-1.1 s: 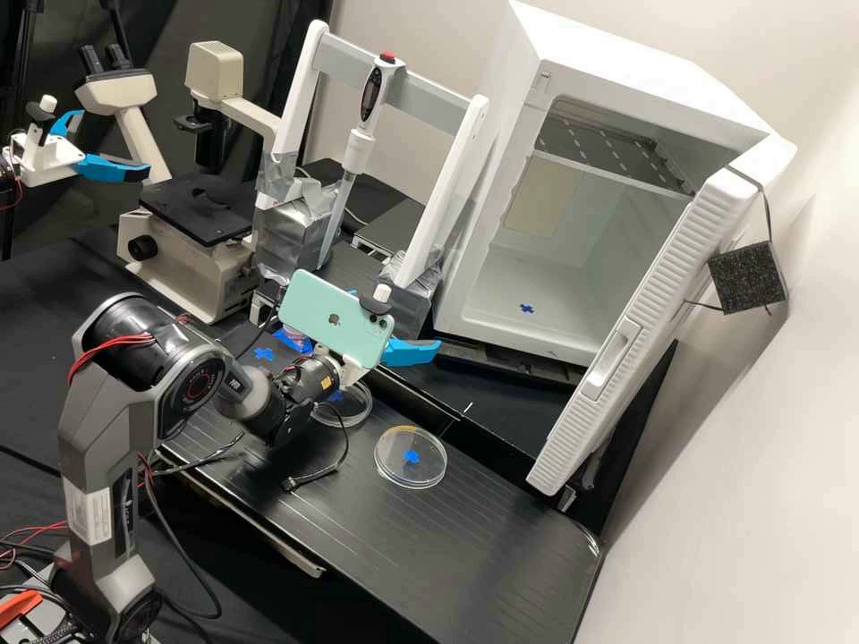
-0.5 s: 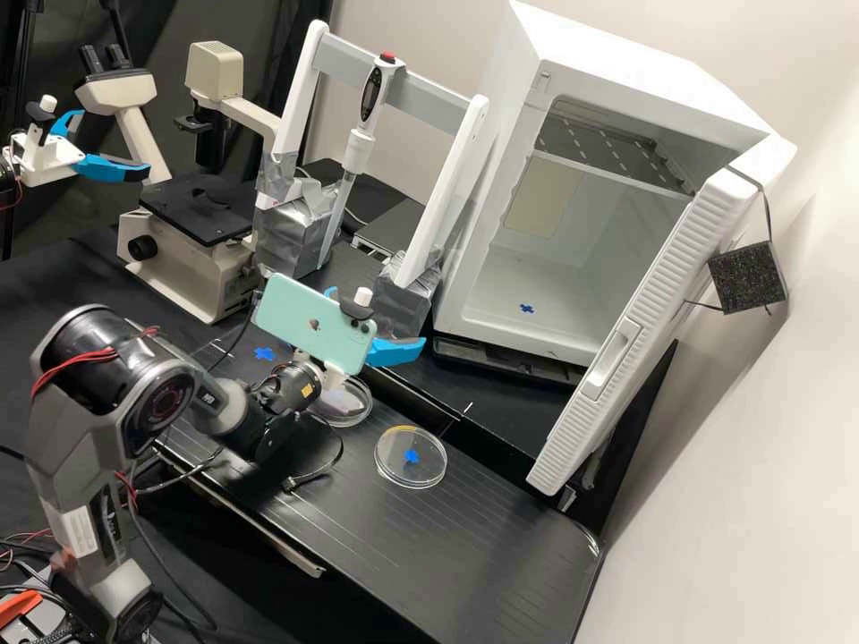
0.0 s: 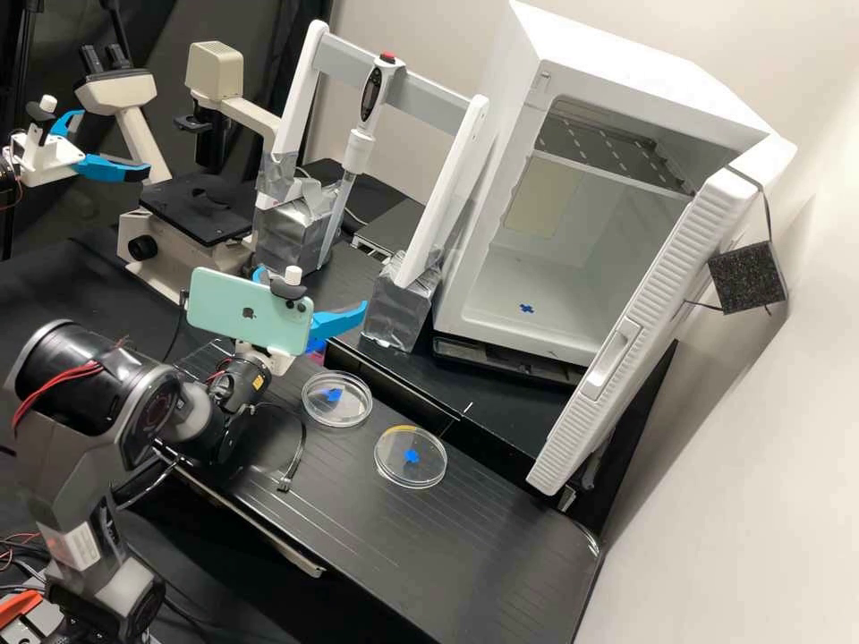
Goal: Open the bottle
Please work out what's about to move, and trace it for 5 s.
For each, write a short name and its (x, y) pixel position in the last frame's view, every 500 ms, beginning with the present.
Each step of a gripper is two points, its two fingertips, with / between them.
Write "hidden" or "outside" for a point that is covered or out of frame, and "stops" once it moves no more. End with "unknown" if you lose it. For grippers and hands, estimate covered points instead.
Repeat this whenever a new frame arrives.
robot's right gripper: (370, 307)/(265, 269) (372, 324)/(271, 284) (332, 308)/(318, 302) (332, 308)/(318, 302) (329, 306)/(315, 301) (325, 305)/(312, 300) (321, 304)/(307, 299) (320, 303)/(306, 298) (321, 292)/(307, 288) (341, 293)/(326, 287) (305, 309)/(289, 304)

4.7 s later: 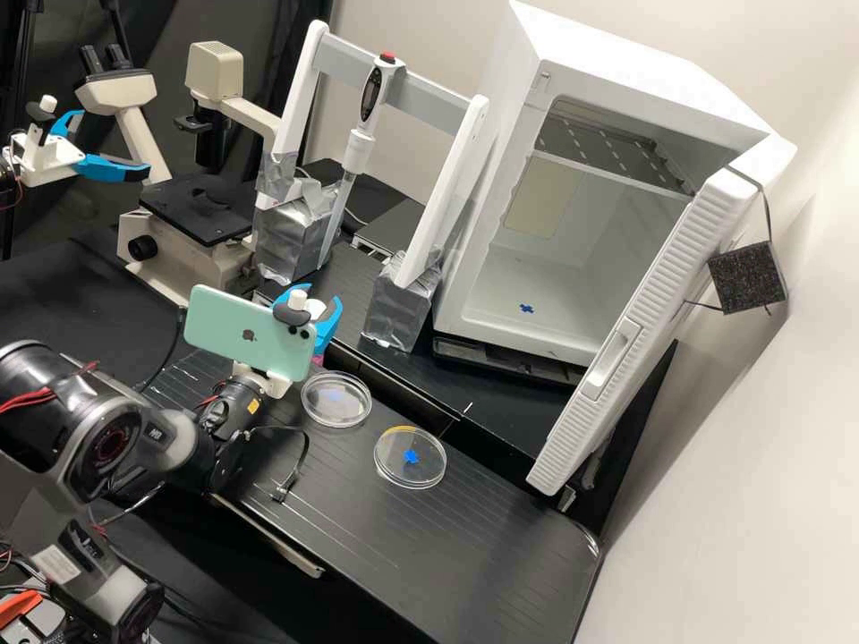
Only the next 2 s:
robot's right gripper: (331, 299)/(316, 293) (294, 318)/(278, 312) (282, 330)/(267, 325) (329, 352)/(218, 317) (349, 326)/(232, 282)

